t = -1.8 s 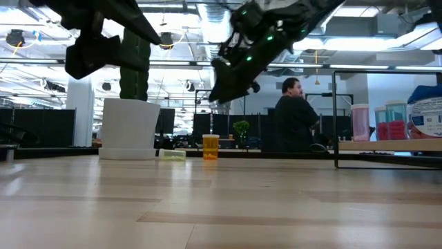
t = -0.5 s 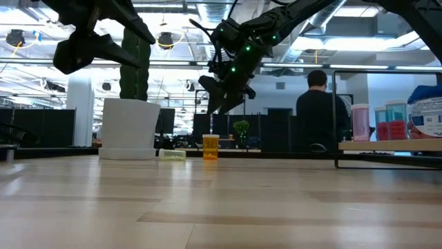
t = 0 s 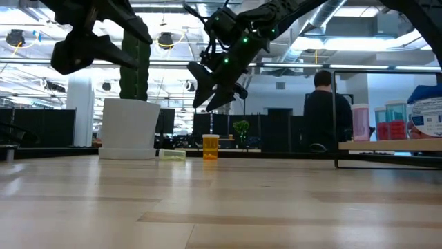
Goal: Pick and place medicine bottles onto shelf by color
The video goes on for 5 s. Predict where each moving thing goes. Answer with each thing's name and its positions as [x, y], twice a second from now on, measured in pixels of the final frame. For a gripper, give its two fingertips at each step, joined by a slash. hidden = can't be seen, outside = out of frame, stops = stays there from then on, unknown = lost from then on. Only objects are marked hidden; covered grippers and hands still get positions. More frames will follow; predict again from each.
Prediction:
orange pill bottle: [211, 147] [211, 147] [211, 147] [211, 147] [211, 147] [211, 147] [212, 147] [215, 141] [220, 114] [266, 85] [338, 60]
robot's left gripper: [140, 66]/[151, 45] [133, 68]/[144, 45] [133, 68]/[144, 45] stops
robot's right gripper: [194, 105]/[208, 109] [197, 107]/[214, 115] [196, 122]/[218, 129] [201, 129]/[223, 133] [202, 133]/[221, 136] [198, 139]/[216, 142] [202, 140]/[215, 143] [205, 140]/[215, 141] [213, 111]/[223, 115] [227, 76]/[238, 84] [305, 43]/[315, 56]

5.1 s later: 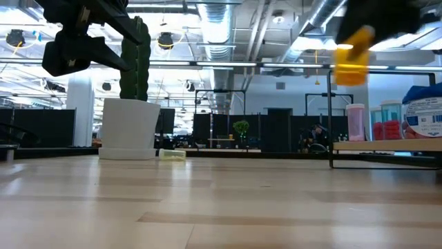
orange pill bottle: [353, 55] [430, 61] hidden hidden hidden hidden hidden hidden hidden hidden hidden
robot's left gripper: [130, 69]/[141, 46] [130, 69]/[141, 45] [130, 69]/[141, 45] [130, 69]/[141, 45] [130, 69]/[141, 45] [130, 69]/[141, 45] [130, 69]/[141, 45] [130, 69]/[141, 45] [130, 69]/[141, 45] [130, 69]/[141, 45] [147, 70]/[159, 51]
robot's right gripper: [326, 44]/[336, 57] [404, 52]/[419, 62] outside outside outside outside [424, 53]/outside [333, 8]/[357, 25] outside/[285, 13] [281, 18]/[278, 28] [282, 36]/[282, 41]

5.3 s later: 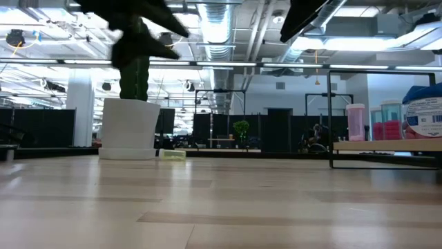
pale yellow pill bottle: [173, 155] [173, 155] [173, 155] [173, 155] [173, 155] [170, 155] [173, 150] [185, 145] [199, 140] [211, 143] [223, 157]
robot's left gripper: [174, 61]/[183, 42] [201, 108]/[206, 100] [206, 130]/[204, 133] [191, 142]/[187, 146] [179, 150]/[176, 152] [173, 159]/[169, 161] [172, 158]/[171, 159] [188, 151]/[186, 151] [205, 149]/[207, 148] [217, 144]/[222, 142] [231, 178]/[238, 176]
robot's right gripper: [282, 36]/[282, 41] [282, 36]/[282, 41] [280, 41]/[282, 45] [277, 50]/[282, 52] [276, 53]/[282, 54] [276, 53]/[282, 54] [276, 53]/[282, 54] [287, 58]/[290, 57] [304, 59]/[306, 58] [340, 37]/[334, 44] [351, 24]/[342, 38]

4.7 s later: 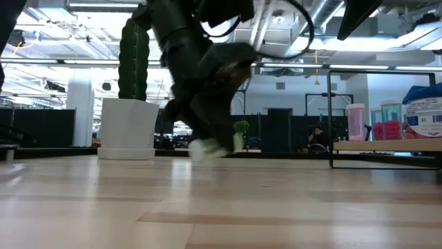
pale yellow pill bottle: [215, 147] [229, 165] [229, 165] [207, 165] [218, 165] [218, 165] [218, 165] [210, 164] [177, 141] [152, 114] [159, 108]
robot's left gripper: [227, 149]/[233, 146] [234, 174]/[242, 173] [232, 173]/[249, 171] [184, 157]/[194, 160] [198, 163]/[204, 169] [202, 164]/[192, 172] [209, 167]/[197, 176] [198, 182]/[191, 187] [164, 145]/[157, 148] [125, 114]/[117, 116] [148, 109]/[141, 114]
robot's right gripper: [349, 29]/[341, 40] [350, 23]/[341, 37] [350, 22]/[342, 37] [353, 22]/[343, 36] [352, 22]/[342, 36] [346, 17]/[338, 34] [346, 17]/[338, 34] [346, 16]/[337, 34] [328, 28]/[327, 41] [318, 42]/[318, 52] [303, 30]/[291, 49]

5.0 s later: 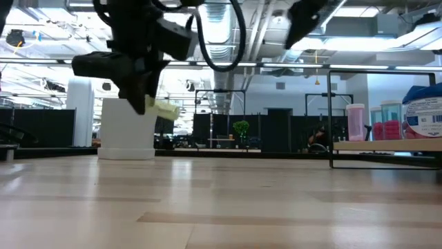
pale yellow pill bottle: [159, 108] [185, 49] [209, 12] hidden hidden hidden hidden hidden hidden hidden hidden
robot's left gripper: [148, 109]/[141, 114] [180, 53]/[174, 63] [202, 7]/[197, 19] outside outside outside outside outside outside outside outside/[224, 7]
robot's right gripper: [303, 30]/[291, 49] outside/[245, 38] outside/[230, 8] outside/[233, 6] outside/[236, 2] outside outside outside/[240, 3] outside outside outside

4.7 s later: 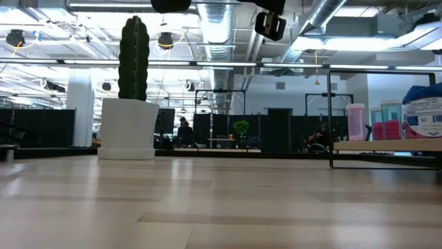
pale yellow pill bottle: hidden hidden [275, 38] [312, 20] hidden hidden hidden hidden hidden hidden hidden
robot's left gripper: outside outside/[225, 15] [231, 41]/[237, 57] [310, 33]/[322, 20] outside outside outside outside outside outside outside
robot's right gripper: outside [241, 5]/[241, 16] [274, 44]/[276, 51] [310, 25]/[312, 30] outside outside outside outside outside outside outside

